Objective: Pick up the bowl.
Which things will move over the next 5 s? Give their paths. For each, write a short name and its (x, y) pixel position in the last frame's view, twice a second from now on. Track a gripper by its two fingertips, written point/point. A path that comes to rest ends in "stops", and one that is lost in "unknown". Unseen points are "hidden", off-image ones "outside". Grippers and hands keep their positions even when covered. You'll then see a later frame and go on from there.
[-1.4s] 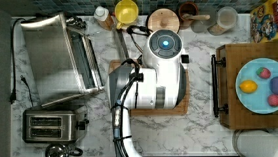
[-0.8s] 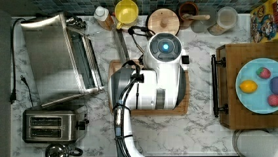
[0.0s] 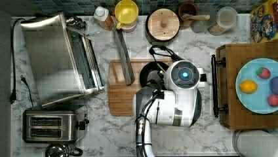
black bowl: (156, 78) (156, 78) (156, 78) (156, 78) (157, 78) (157, 77) (155, 75) (153, 74) (138, 72) (128, 72) (125, 73)
gripper: (176, 87)/(168, 80) (186, 84)/(176, 77) (182, 91)/(172, 85) (179, 91)/(170, 85) (177, 90)/(171, 85) (174, 89)/(171, 87) (170, 90)/(168, 88) (172, 89)/(169, 86) (160, 77)/(157, 75) (148, 76)/(144, 75) (147, 76)/(144, 75)

